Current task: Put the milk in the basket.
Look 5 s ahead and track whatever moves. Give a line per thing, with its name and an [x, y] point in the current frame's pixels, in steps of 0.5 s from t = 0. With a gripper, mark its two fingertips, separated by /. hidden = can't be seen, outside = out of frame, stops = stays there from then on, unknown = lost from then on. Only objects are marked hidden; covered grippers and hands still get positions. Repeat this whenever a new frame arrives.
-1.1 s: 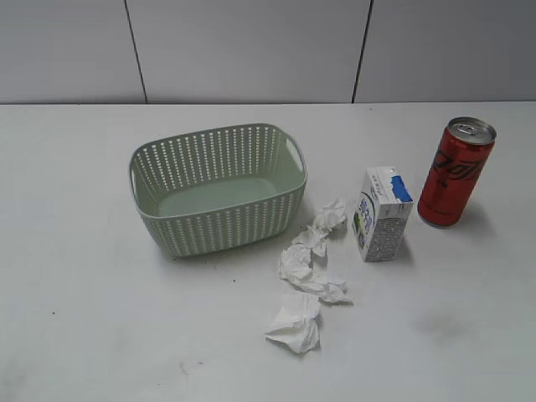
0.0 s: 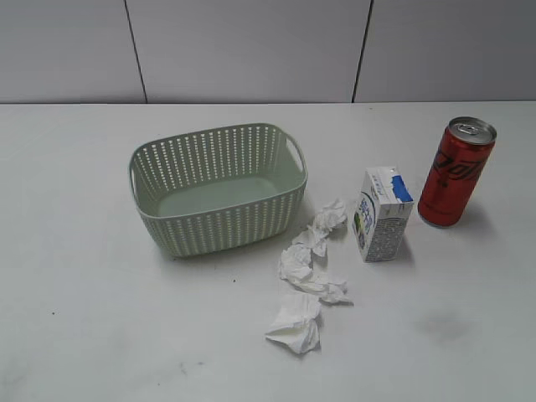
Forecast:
white and blue milk carton: [382, 214] [382, 214] [382, 203] [382, 154] [381, 106] [331, 104] [219, 162] [231, 181] stops
robot's right gripper: outside [434, 154]/[483, 147] [367, 208]/[412, 202] [372, 225]/[399, 222] [382, 150]/[410, 147] [321, 50]/[350, 45] [215, 158]/[240, 147] [224, 190]/[246, 178] [213, 180]/[247, 161] [271, 74]/[310, 55] [424, 7]/outside

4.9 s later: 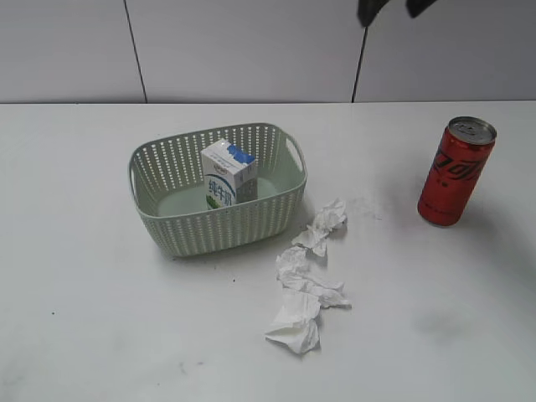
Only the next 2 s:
robot's right gripper: [376, 20]/[418, 11] outside outside outside/[374, 81] outside

